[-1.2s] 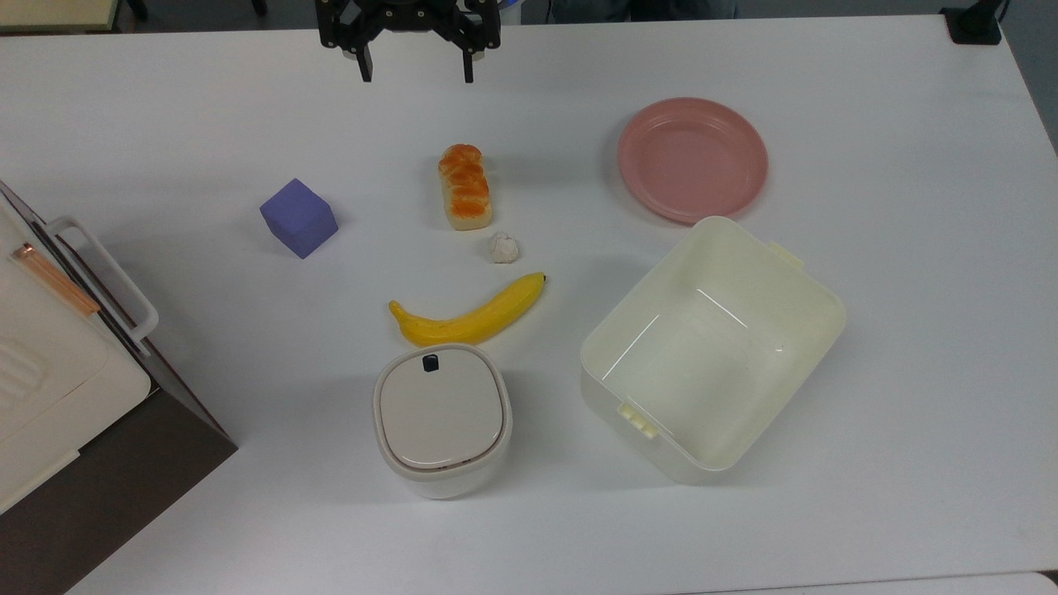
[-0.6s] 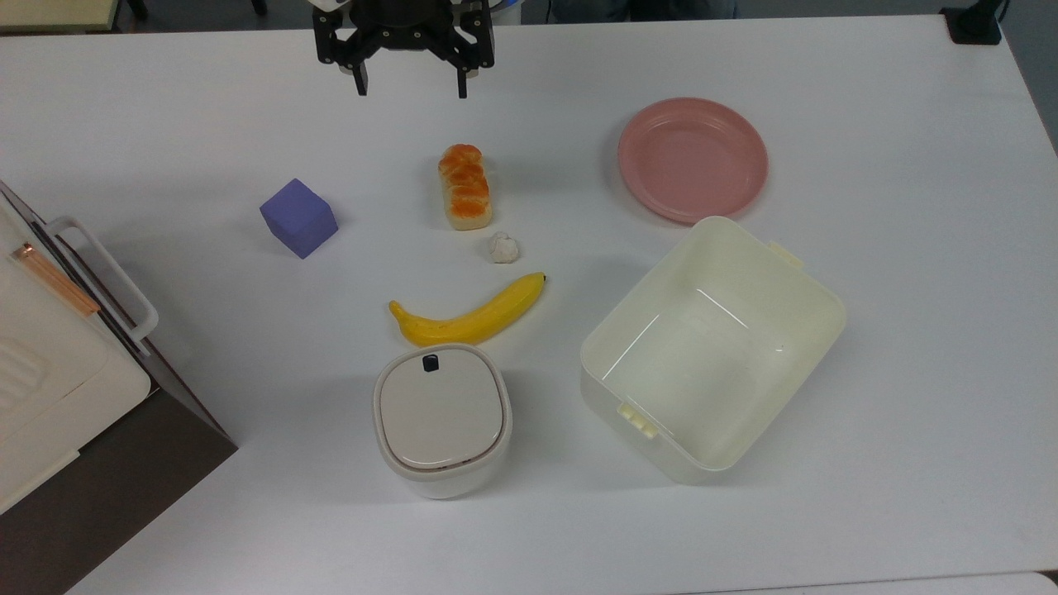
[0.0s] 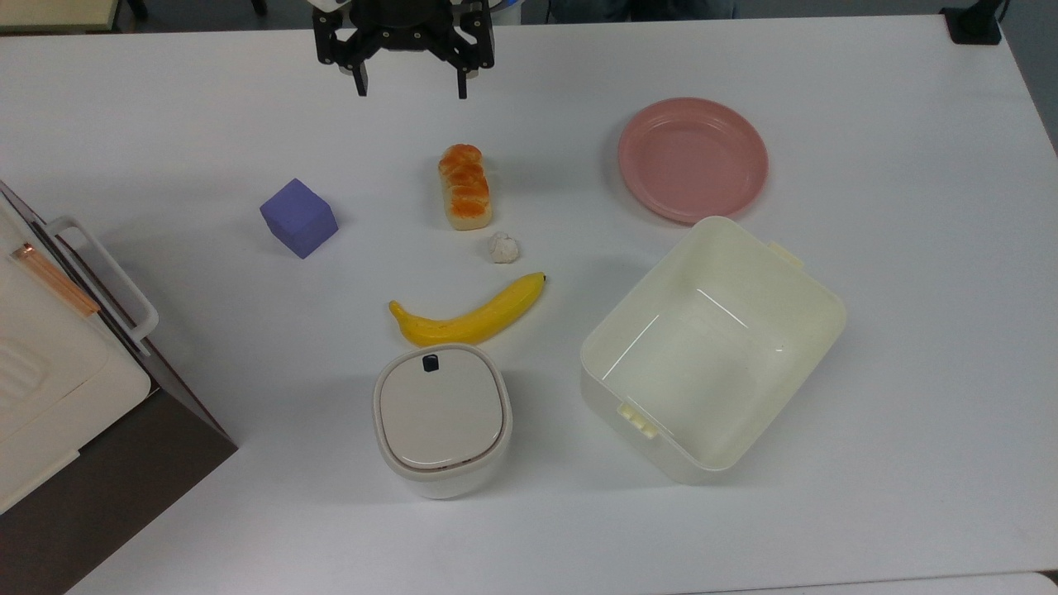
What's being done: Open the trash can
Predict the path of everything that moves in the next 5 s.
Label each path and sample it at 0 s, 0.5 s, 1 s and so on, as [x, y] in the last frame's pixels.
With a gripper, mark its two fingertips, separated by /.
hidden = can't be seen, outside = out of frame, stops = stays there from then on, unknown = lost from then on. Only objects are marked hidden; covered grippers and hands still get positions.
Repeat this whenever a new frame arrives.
gripper: [367, 91]/[458, 93] [401, 176]/[444, 177] [438, 316]/[439, 316] [429, 351]/[430, 351] [431, 362]/[432, 362] [436, 362]/[437, 362] [437, 363]/[437, 363] [436, 373]/[437, 373] stops

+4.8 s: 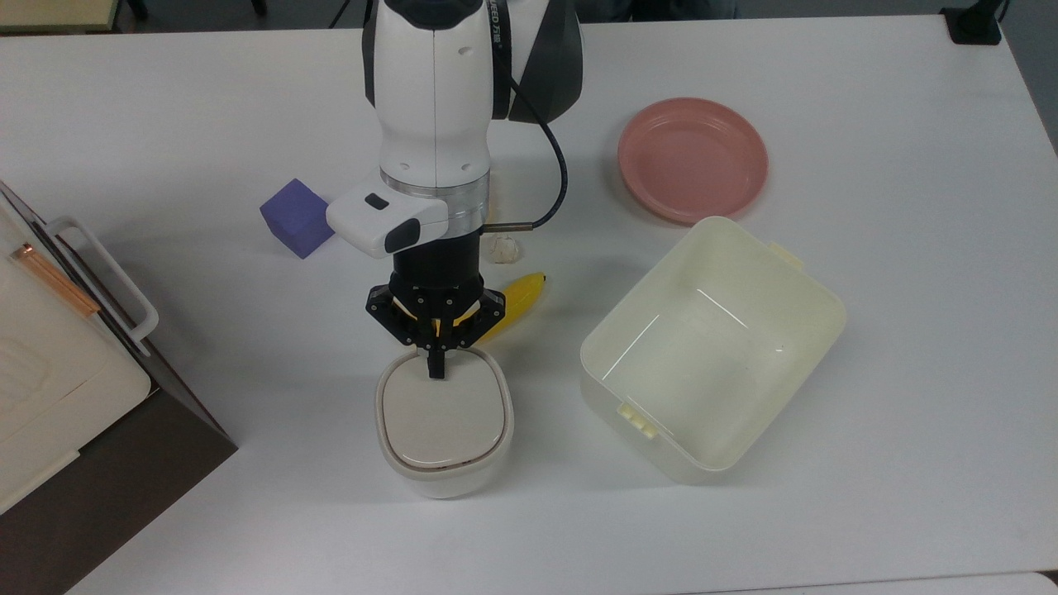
gripper: [437, 374]/[438, 374] [437, 374]/[438, 374] [438, 374]/[439, 375] [434, 374]/[434, 374] [430, 372]/[431, 372] [406, 352]/[442, 355] [381, 306]/[471, 317] [390, 251]/[477, 263] [395, 187]/[480, 199] [401, 163]/[488, 175] [400, 92]/[491, 104]

